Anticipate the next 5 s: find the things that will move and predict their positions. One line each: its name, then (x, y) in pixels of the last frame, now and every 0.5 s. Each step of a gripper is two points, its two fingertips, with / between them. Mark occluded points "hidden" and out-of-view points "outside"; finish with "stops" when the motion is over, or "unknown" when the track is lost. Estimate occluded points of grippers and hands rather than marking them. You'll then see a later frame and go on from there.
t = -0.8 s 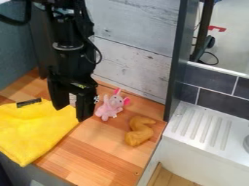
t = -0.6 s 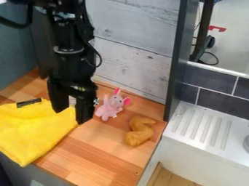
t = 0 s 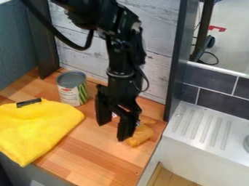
toy chicken wing: (139, 131) (139, 130) (138, 124) (137, 119) (135, 114) (103, 75) (62, 58) (40, 67) (30, 78) (22, 88) (23, 91)
black robot gripper: (104, 123)/(124, 139) (116, 128)/(134, 144) (118, 124)/(134, 139) (120, 121)/(135, 133) (122, 118)/(136, 128) (92, 81)/(108, 88) (53, 65)/(69, 70) (31, 75)/(46, 78) (21, 86)/(36, 88) (13, 96)/(28, 96) (13, 96)/(30, 96)

